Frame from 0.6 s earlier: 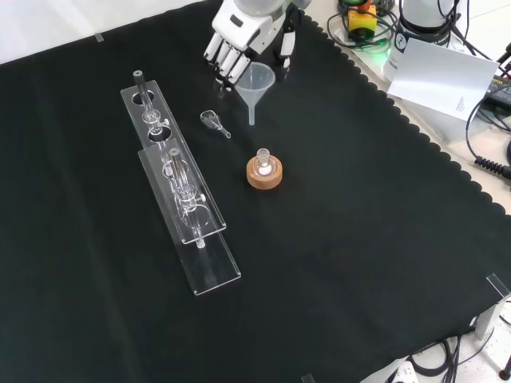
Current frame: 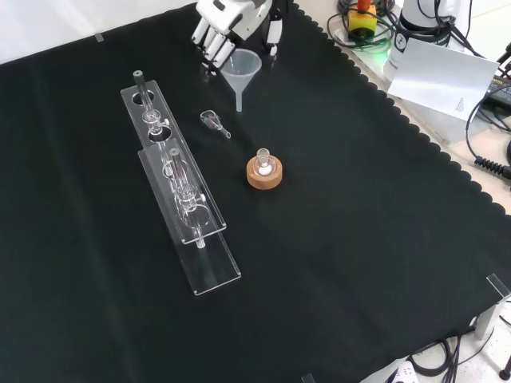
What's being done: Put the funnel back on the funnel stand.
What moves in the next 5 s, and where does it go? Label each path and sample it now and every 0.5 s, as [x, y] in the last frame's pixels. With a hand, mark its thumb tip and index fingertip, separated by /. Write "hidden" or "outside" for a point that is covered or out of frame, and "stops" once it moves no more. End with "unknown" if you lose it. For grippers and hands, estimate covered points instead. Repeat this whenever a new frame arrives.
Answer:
translucent plastic funnel: [240, 72] [210, 56] [179, 41] [149, 30] [145, 35] [137, 48] [134, 56] [133, 64] [135, 71] [137, 77] [139, 87]
white five-fingered robot hand: [271, 63]/[208, 78] [241, 51]/[175, 60] [212, 39]/[143, 42] [183, 30]/[111, 32] [178, 36]/[107, 38] [170, 49]/[100, 53] [167, 55]/[97, 61] [167, 61]/[97, 70] [168, 68]/[99, 80] [172, 66]/[99, 77] [179, 60]/[103, 69]

